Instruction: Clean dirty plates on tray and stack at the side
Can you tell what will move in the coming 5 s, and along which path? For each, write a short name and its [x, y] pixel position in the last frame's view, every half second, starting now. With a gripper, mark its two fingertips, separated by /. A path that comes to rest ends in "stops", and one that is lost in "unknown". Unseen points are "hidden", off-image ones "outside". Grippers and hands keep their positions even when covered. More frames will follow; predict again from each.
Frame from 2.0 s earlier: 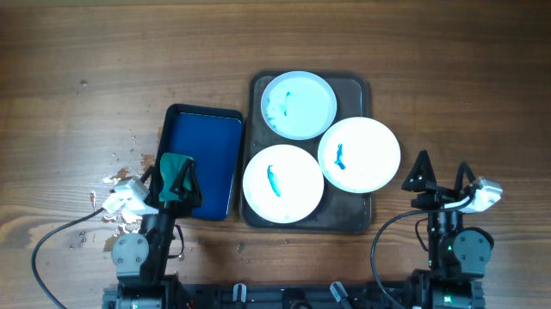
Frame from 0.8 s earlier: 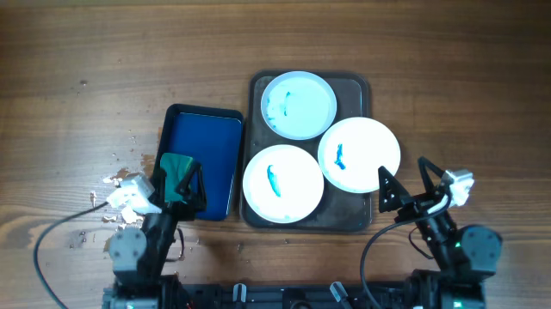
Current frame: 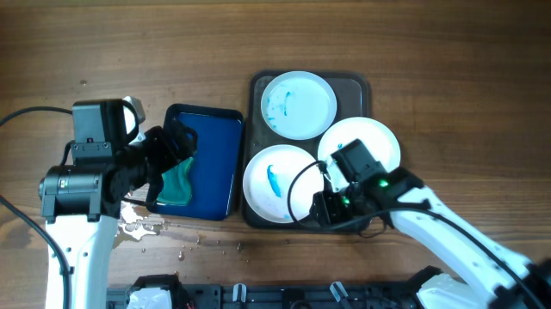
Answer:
white plate: [283, 184] [293, 181] [293, 181] [294, 180] [295, 180] [296, 179] [297, 179] [299, 180] [301, 182] [299, 181] [298, 179]
white plate: [359, 154] [368, 142] [368, 142] [368, 142] [368, 141] [369, 140] [369, 138] stops
green sponge: [176, 179] [176, 180] [176, 182] [176, 183] [179, 185] [199, 181] [281, 169] [300, 174] [303, 184] [276, 182] [263, 178]
robot's left gripper: [157, 158]/[194, 134] [174, 165]/[213, 147] [179, 182]/[190, 176] [182, 183]/[202, 173] [167, 184]/[191, 173] [190, 170]/[190, 170] [256, 159]/[256, 159] [274, 181]/[274, 181] [315, 185]/[315, 185] [275, 183]/[275, 183] [263, 184]/[263, 184]
robot's right gripper: [312, 213]/[333, 208] [330, 175]/[333, 175] stops

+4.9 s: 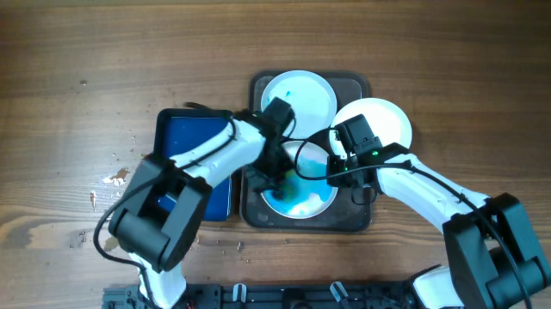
white plate: [298, 179] [296, 178] [284, 172] [215, 132] [203, 130] [203, 128] [204, 121] [305, 101] [447, 94] [436, 119] [426, 144]
green sponge: [281, 182] [195, 161] [190, 177] [187, 172] stops
robot's left gripper: [281, 186]/[281, 186] [190, 157]/[191, 157] [144, 172]/[183, 147] [92, 169]/[129, 131] stops
robot's right gripper: [334, 174]/[339, 174] [333, 177]/[336, 177] [340, 168]/[341, 168] [253, 127]/[253, 126] [237, 117]/[237, 117] [231, 118]/[232, 117] [226, 105]/[226, 105] [263, 98]/[263, 98] [506, 163]/[506, 164] [419, 125]/[440, 136] [410, 146]/[411, 146]

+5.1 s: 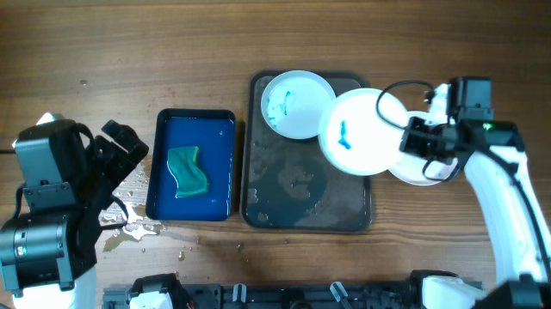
white plate: [364, 131] [335, 161] [316, 179] [310, 177] [305, 175] [304, 174] [303, 168] [302, 169] [301, 169] [258, 153] [203, 133]
green sponge: [187, 172] [187, 172] [187, 169] [187, 161] [211, 159] [309, 172] [305, 156] [281, 166] [192, 165] [180, 178] [174, 176]
robot's left gripper: [93, 169]/[130, 131] [125, 166]/[160, 134] [188, 182]/[198, 177] [181, 164]/[181, 164] [211, 153]/[211, 153] [291, 179]/[291, 179] [323, 169]/[323, 169] [272, 177]/[272, 177] [187, 161]/[187, 161] [137, 179]/[172, 148] [110, 195]/[146, 161]
robot's right gripper: [406, 141]/[406, 142] [347, 177]/[361, 180] [356, 162]/[367, 163] [352, 170]/[366, 171] [342, 175]/[342, 175] [340, 175]/[341, 175] [340, 175]/[340, 175] [338, 175]/[339, 175] [338, 175]/[339, 175] [349, 138]/[350, 138] [223, 113]/[224, 113]

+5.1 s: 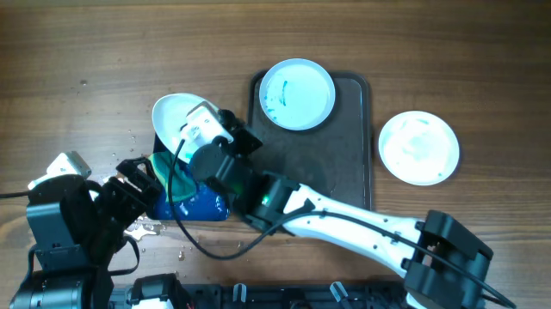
white plate: [192, 129] [197, 126] [202, 124] [275, 129] [395, 140] [418, 143] stops
pale blue plate: [297, 94] [297, 94] [297, 94] [297, 94] [297, 94] [299, 111] [301, 131] [304, 151] [304, 153] [299, 159] [293, 164]
green sponge: [173, 176] [173, 176] [173, 176] [173, 176] [173, 176] [173, 176] [173, 176] [173, 176] [179, 181] [208, 158] [248, 138]
robot's left gripper: [110, 195]/[146, 161] [110, 195]/[146, 161] [110, 195]/[146, 161] [110, 195]/[146, 161] [110, 195]/[146, 161] [110, 195]/[146, 161] [110, 195]/[146, 161] [109, 191]/[145, 157] [166, 187]/[183, 173] [180, 176]/[180, 176] [291, 143]/[291, 143]
robot's right gripper: [221, 112]/[221, 111] [220, 107]/[220, 107] [220, 106]/[220, 106] [239, 111]/[239, 110] [464, 131]/[464, 131] [343, 88]/[373, 83] [333, 94]/[334, 94] [343, 150]/[343, 150] [343, 149]/[355, 147] [331, 150]/[349, 149] [329, 161]/[330, 161]

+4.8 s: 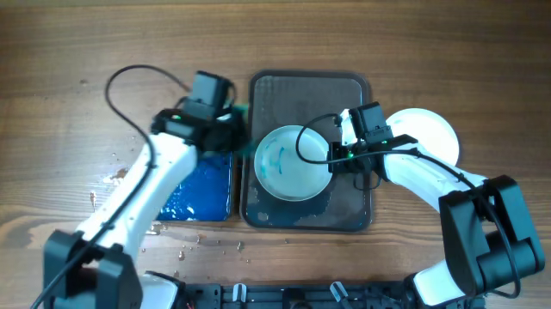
pale blue plate: [294, 163] [291, 165] [291, 166] [292, 164] [291, 164] [292, 166] [265, 158] [207, 136] [195, 119] [194, 111] [218, 100]
green sponge: [238, 130] [261, 149] [300, 158] [285, 153] [269, 161] [227, 172] [189, 176] [186, 172] stops
robot's left gripper: [239, 136]/[239, 136] [273, 159]/[273, 159] [315, 165]/[315, 165] [268, 174]/[268, 174] [294, 177]/[294, 177] [214, 152]/[214, 152] [146, 172]/[183, 144] [123, 177]/[160, 145] stops
robot's right gripper: [330, 160]/[330, 160] [329, 161]/[330, 161] [327, 164]/[328, 164] [327, 164]/[328, 164] [328, 164]/[328, 164] [327, 165]/[327, 165] [338, 151]/[338, 151] [238, 113]/[238, 112] [223, 104]/[223, 104] [220, 96]/[220, 95] [231, 100]/[231, 100]

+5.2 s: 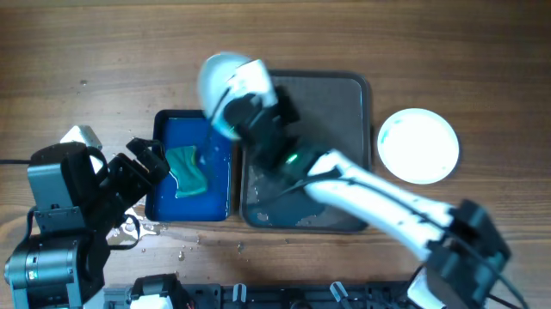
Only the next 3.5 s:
pale blue plate: [234, 94] [422, 122] [418, 144] stops
robot's left gripper: [122, 177]/[159, 145] [122, 177]/[159, 145] [122, 177]/[159, 145] [123, 177]/[159, 145] [122, 177]/[159, 145] [117, 175]/[154, 144] [158, 166]/[193, 163] [158, 165]/[194, 163]
robot's right gripper: [269, 79]/[270, 79] [460, 159]/[460, 159] [368, 151]/[400, 150] [421, 168]/[470, 172] [396, 157]/[436, 158] stops

